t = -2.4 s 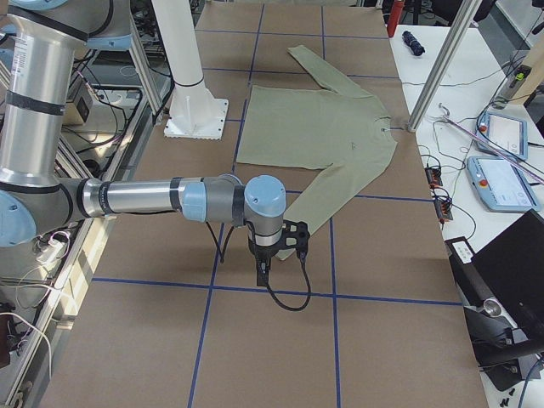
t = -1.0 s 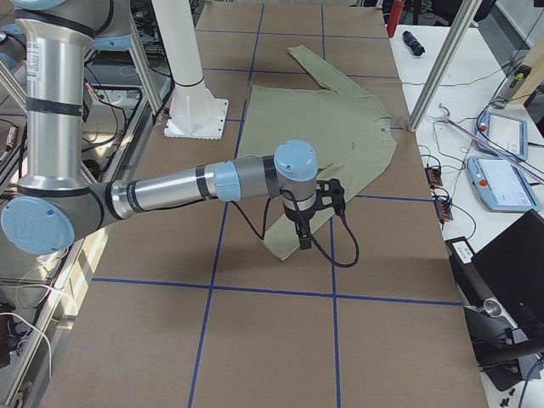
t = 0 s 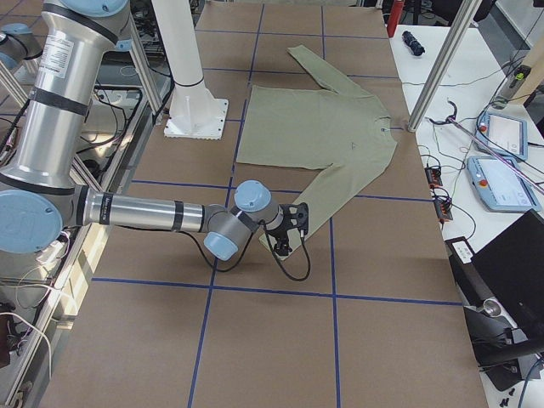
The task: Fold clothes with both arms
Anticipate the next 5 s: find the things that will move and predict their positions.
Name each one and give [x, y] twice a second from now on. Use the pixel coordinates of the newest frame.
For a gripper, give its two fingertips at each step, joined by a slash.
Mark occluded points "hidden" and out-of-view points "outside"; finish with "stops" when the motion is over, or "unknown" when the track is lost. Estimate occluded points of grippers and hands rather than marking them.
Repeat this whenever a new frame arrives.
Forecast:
olive green long-sleeve shirt: [320, 141] [320, 141] [320, 141] [320, 141] [320, 141] [320, 141] [320, 141] [320, 139] [320, 136] [320, 132] [319, 129]
robot's right gripper: [291, 226]/[290, 250] [284, 242]/[284, 260] [285, 246]/[285, 262] [287, 246]/[287, 260] [286, 248]/[286, 262] [286, 250]/[286, 262] [286, 255]/[286, 256] [290, 235]/[290, 236] [311, 186]/[311, 187] [336, 126]/[336, 126] [349, 82]/[349, 83]

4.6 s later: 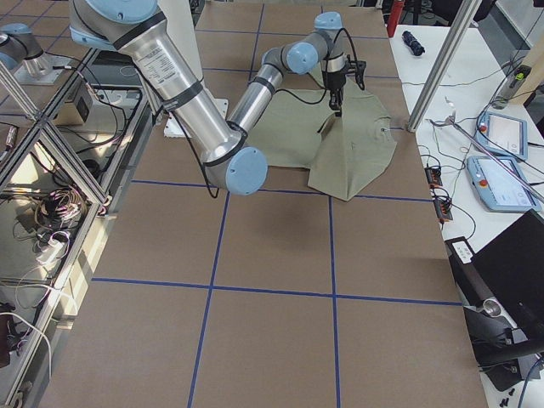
robot's left gripper: outside outside outside outside outside outside [320, 9]/[311, 16] [299, 32]/[289, 40] [293, 40]/[283, 48] [295, 46]/[286, 53] [296, 50]/[288, 56]
robot's right gripper: [339, 117]/[339, 117] [348, 79]/[348, 79] [337, 76]/[337, 76] [338, 69]/[338, 69] [342, 58]/[339, 65] [353, 56]/[347, 69] [363, 82]/[362, 97] [345, 131]/[352, 149] [337, 139]/[344, 158] stops

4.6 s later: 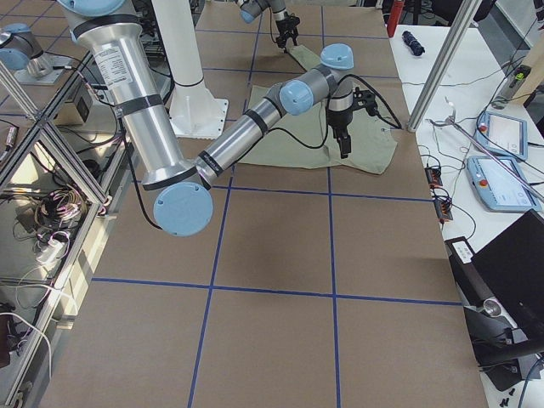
robot's left gripper: [295, 47]/[286, 54] [295, 51]/[289, 55] [293, 51]/[291, 52] [304, 45]/[304, 46] [332, 51]/[331, 51] [350, 68]/[350, 68] [342, 101]/[342, 102] [328, 118]/[325, 121] [325, 110]/[316, 117] [333, 74]/[322, 82] [334, 49]/[321, 56]
robot's right gripper: [337, 139]/[344, 157] [337, 139]/[344, 158] [337, 139]/[344, 158] [337, 140]/[344, 159] [336, 142]/[343, 161] [336, 143]/[343, 162] [336, 144]/[342, 163] [336, 145]/[342, 164] [334, 140]/[341, 159] [332, 121]/[336, 138] [340, 110]/[342, 122]

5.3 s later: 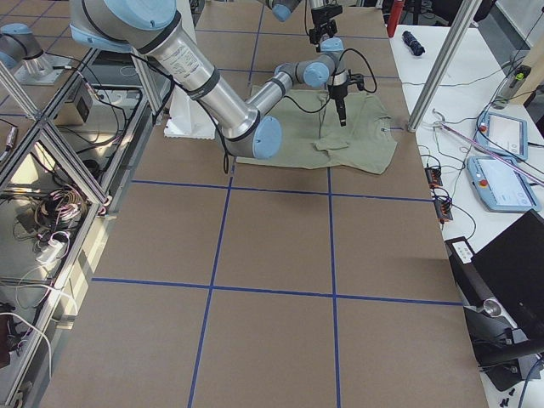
robot's left gripper: [332, 47]/[319, 53] [331, 47]/[319, 53] [331, 47]/[319, 53] [331, 47]/[319, 54] [331, 47]/[318, 54] [330, 48]/[318, 54] [330, 48]/[319, 54] [331, 47]/[319, 53] [329, 47]/[319, 53] [309, 54]/[303, 59] [280, 67]/[277, 72]
robot's right gripper: [341, 116]/[343, 126] [336, 123]/[337, 129] [332, 129]/[334, 134] [333, 133]/[335, 136] [334, 136]/[335, 136] [337, 138]/[337, 138] [341, 151]/[341, 151] [343, 156]/[343, 156] [341, 145]/[345, 151] [309, 134]/[310, 150] [268, 132]/[263, 150]

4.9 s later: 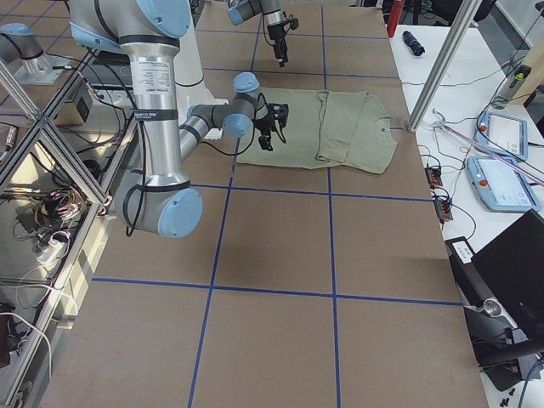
robot's left gripper: [287, 63]/[283, 67] [265, 78]/[265, 82] [260, 85]/[260, 89] [257, 86]/[257, 91] [255, 87]/[255, 92] [255, 89]/[255, 91] [256, 88]/[256, 89] [259, 81]/[259, 81] [263, 78]/[263, 78] stops
robot's right gripper: [276, 132]/[272, 150] [257, 130]/[251, 148] [256, 130]/[250, 148] [256, 130]/[249, 149] [255, 130]/[249, 148] [254, 131]/[248, 149] [253, 133]/[247, 151] [253, 144]/[245, 156] [249, 150]/[240, 162] [244, 154]/[236, 166] [242, 157]/[236, 164]

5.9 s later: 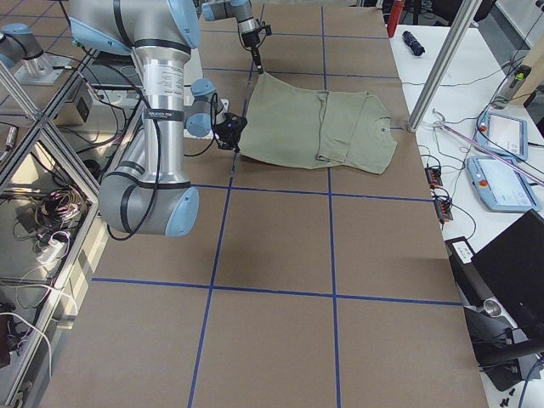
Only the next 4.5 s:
olive green long-sleeve shirt: [316, 127] [309, 125] [301, 123] [303, 123] [309, 125] stops
robot's left gripper: [262, 75]/[262, 75] [246, 40]/[246, 40] [257, 39]/[256, 39] [305, 48]/[305, 48] [329, 66]/[329, 66] [342, 84]/[342, 84] [343, 84]/[342, 88] [331, 71]/[326, 80] [304, 72]/[299, 78] [288, 84]/[286, 87]
robot's right gripper: [238, 152]/[238, 153] [225, 121]/[225, 121] [238, 110]/[238, 110] [290, 118]/[290, 119] [330, 134]/[330, 134] [347, 149]/[347, 149] [346, 156]/[346, 157] [343, 143]/[340, 155] [340, 139]/[337, 154] [340, 138]/[337, 154]

